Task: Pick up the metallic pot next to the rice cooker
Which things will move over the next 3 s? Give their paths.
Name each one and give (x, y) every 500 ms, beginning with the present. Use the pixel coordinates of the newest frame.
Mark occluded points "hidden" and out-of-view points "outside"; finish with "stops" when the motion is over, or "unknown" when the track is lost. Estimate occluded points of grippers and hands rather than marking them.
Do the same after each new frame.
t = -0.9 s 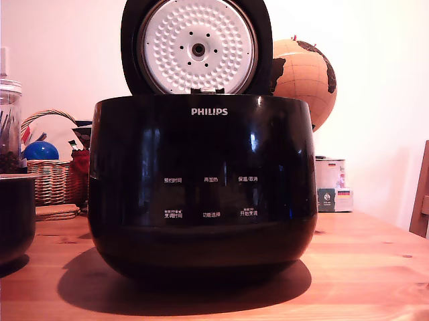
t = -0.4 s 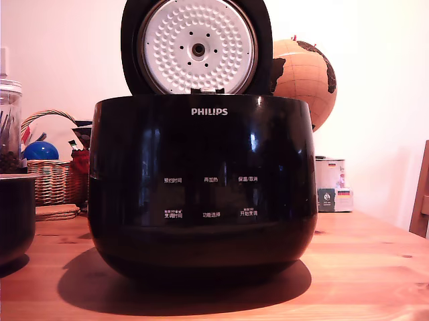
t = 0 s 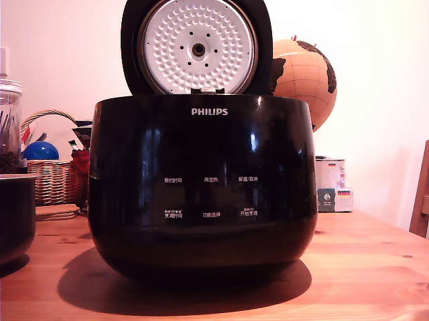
dark metallic pot: (15, 218) (15, 218) (15, 218) (15, 218) (15, 218) (12, 209) (7, 163)

